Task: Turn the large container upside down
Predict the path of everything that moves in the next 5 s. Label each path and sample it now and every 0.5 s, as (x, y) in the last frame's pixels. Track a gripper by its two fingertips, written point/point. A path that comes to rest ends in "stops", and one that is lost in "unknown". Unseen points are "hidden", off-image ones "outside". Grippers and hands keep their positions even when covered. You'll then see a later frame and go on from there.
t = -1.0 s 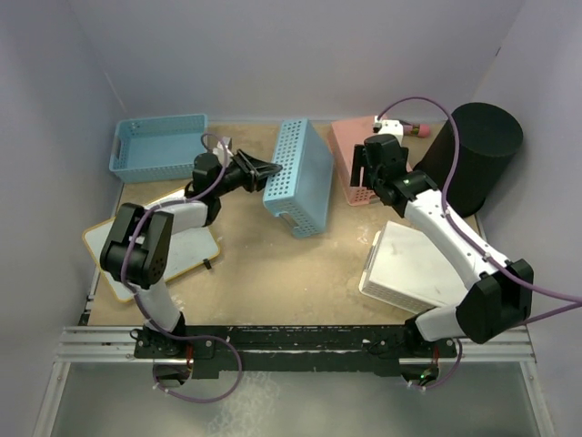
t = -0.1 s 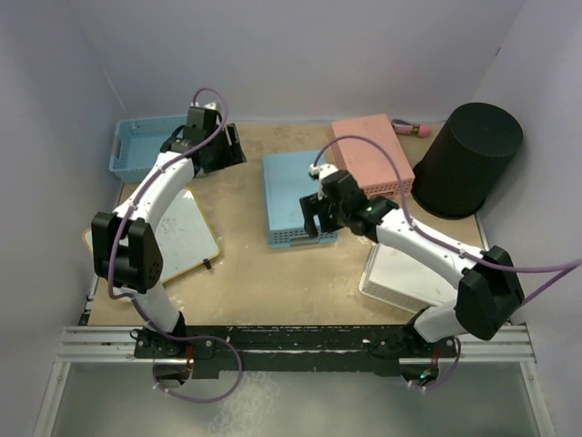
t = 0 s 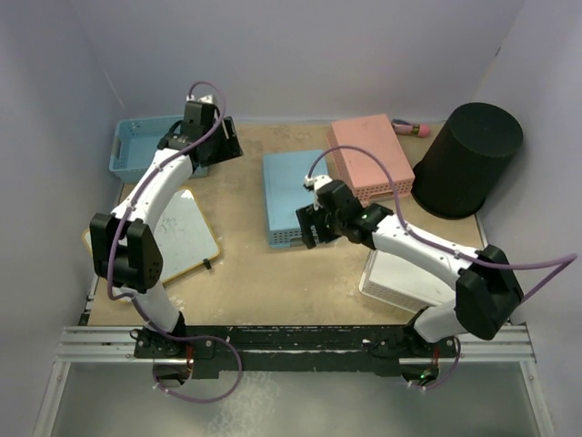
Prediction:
light blue perforated basket: (297, 198) (293, 180) (288, 162) (286, 157) stops
light blue perforated basket: (159, 147) (159, 147) (159, 147) (160, 148) (171, 145) (208, 148) (259, 157) (308, 169) (309, 195) (311, 220) (312, 244)
robot's left gripper: (220, 159)/(241, 153) (200, 143)/(222, 136) (192, 150)/(213, 145) (199, 155)/(212, 153) (208, 151)/(211, 150) (207, 107)/(210, 106) (235, 119)/(238, 118) (282, 162)/(282, 161) (281, 198)/(281, 195) (276, 221)/(282, 210) (235, 240)/(260, 233)
robot's right gripper: (304, 238)/(326, 228) (290, 226)/(313, 220) (292, 196)/(314, 193) (303, 202)/(327, 199) (309, 196)/(333, 193) (320, 188)/(345, 187) (351, 164)/(378, 167) (375, 151)/(404, 156) (379, 147)/(408, 153) (361, 155)/(389, 158) (343, 167)/(369, 168)

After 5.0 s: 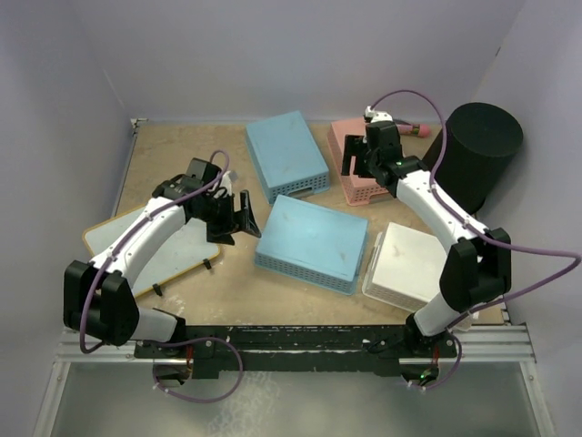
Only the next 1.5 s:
robot's left gripper: (236, 242)/(261, 234) (215, 158)/(244, 151) (194, 137)/(225, 129) (187, 131)/(219, 121)
robot's right gripper: (344, 166)/(370, 167) (342, 165)/(371, 166) (369, 162)/(402, 167) (369, 158)/(401, 163)

